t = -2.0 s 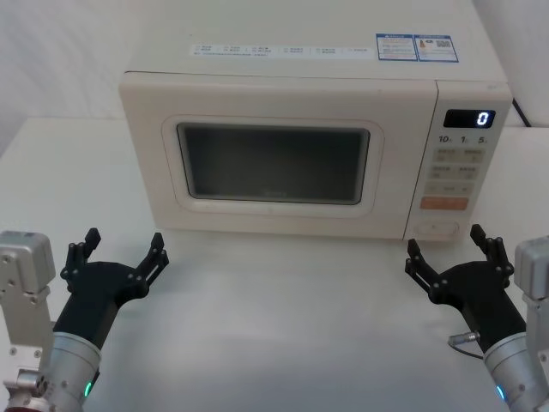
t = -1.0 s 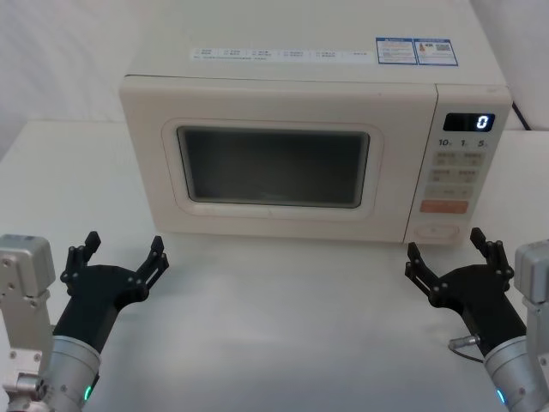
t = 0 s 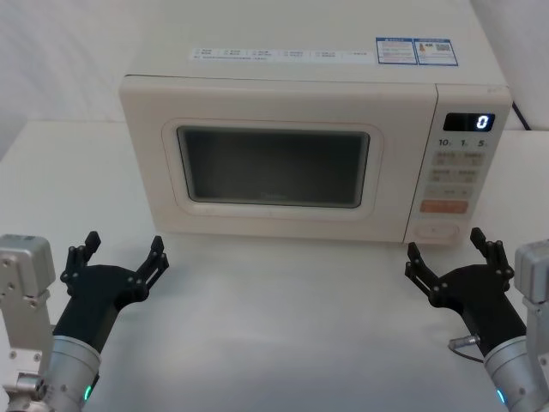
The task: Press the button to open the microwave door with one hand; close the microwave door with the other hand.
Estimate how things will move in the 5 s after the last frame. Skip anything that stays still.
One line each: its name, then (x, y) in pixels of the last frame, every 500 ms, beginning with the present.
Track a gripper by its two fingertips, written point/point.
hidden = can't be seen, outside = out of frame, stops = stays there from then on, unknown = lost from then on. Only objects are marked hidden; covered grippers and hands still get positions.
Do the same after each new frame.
right gripper: (413, 245)/(476, 230) (424, 242)/(464, 232) (434, 239)/(454, 234) (438, 239)/(452, 235) (442, 239)/(450, 237) (443, 241)/(449, 240) (439, 242)/(446, 240) (437, 238)/(444, 237) (436, 234)/(442, 233) (435, 229)/(441, 229) (433, 227)/(439, 226)

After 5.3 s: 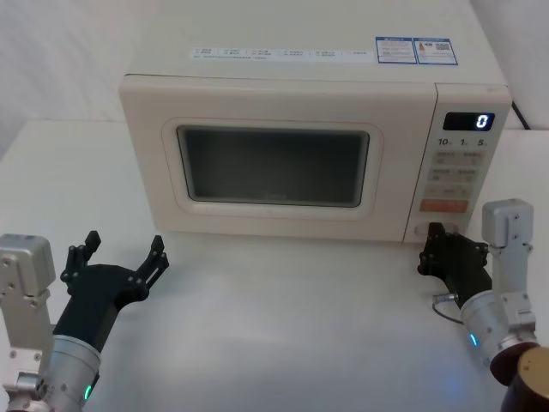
white microwave door: (278, 155) (275, 179) (260, 206) (196, 246) (172, 262) stops
right gripper: (432, 225)/(438, 224) (432, 223)/(438, 223) (433, 224)/(439, 223) (442, 234)/(448, 233) (456, 240)/(463, 239) (475, 245)/(482, 243) (491, 245)/(498, 243) (487, 244)/(493, 242) (480, 244)/(496, 239) (468, 248)/(508, 236) (459, 252)/(518, 234)

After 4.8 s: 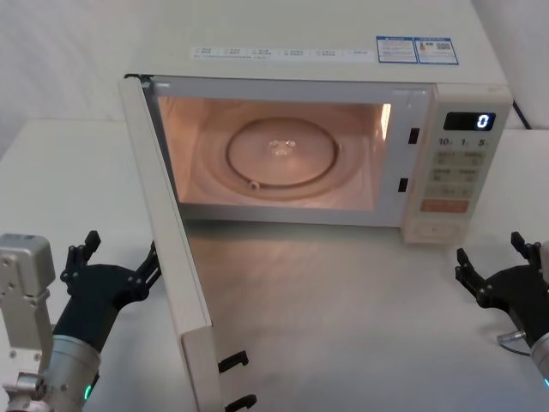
left gripper: (94, 233)/(158, 238) (94, 234)/(158, 238) (94, 234)/(158, 239) (94, 234)/(158, 238) (94, 233)/(158, 238) (94, 233)/(158, 237) (94, 233)/(158, 237) (94, 233)/(158, 237) (95, 232)/(157, 237) (97, 232)/(154, 236) (110, 233)/(142, 235)

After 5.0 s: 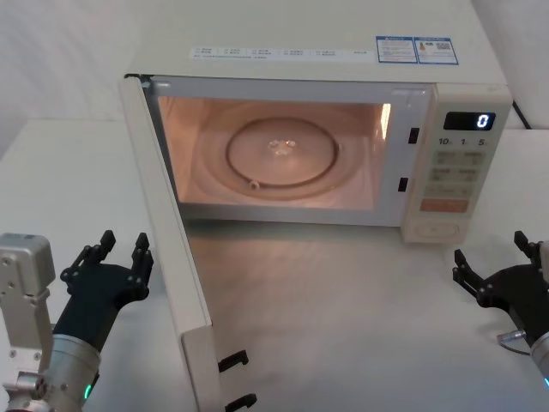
white microwave door: (174, 262) (174, 262) (174, 262) (174, 262) (174, 262) (174, 262) (191, 258) (215, 251) (246, 231) (264, 211) (269, 198)
left gripper: (110, 233)/(142, 235) (112, 234)/(135, 236) (114, 235)/(127, 236) (110, 234)/(117, 236) (101, 230)/(109, 232) (102, 220)/(110, 224) (133, 206)/(142, 210) (172, 190)/(180, 195) (206, 175)/(214, 179) (228, 163)/(236, 167) (240, 151)/(247, 155)

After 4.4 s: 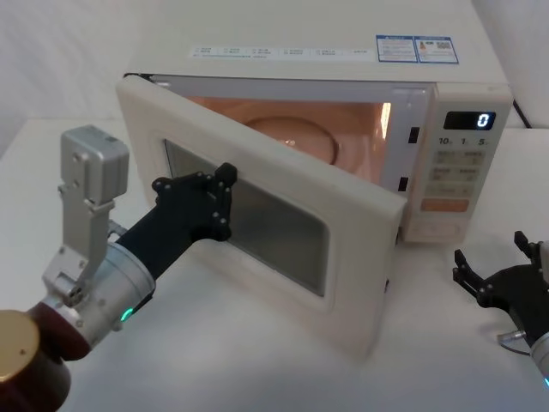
white microwave door: (262, 214) (268, 201) (273, 188) (278, 176) (279, 170) (279, 166) (279, 164) (278, 162) (277, 159) (276, 154) (277, 154)
left gripper: (226, 166)/(233, 169) (237, 154)/(245, 157) (249, 142)/(256, 145) (258, 132)/(265, 135) (256, 130)/(263, 133) (256, 129)/(263, 131) (256, 127)/(263, 129) (256, 125)/(263, 128) (254, 123)/(261, 125) (251, 118)/(258, 120) (250, 117)/(257, 119)

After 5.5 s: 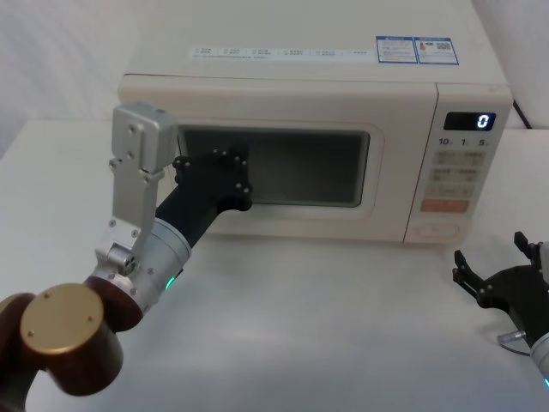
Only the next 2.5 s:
left gripper: (238, 143)/(245, 146) (204, 160)/(227, 167) (159, 188)/(210, 204) (133, 222)/(190, 234) (129, 226)/(187, 237) (129, 224)/(188, 236)

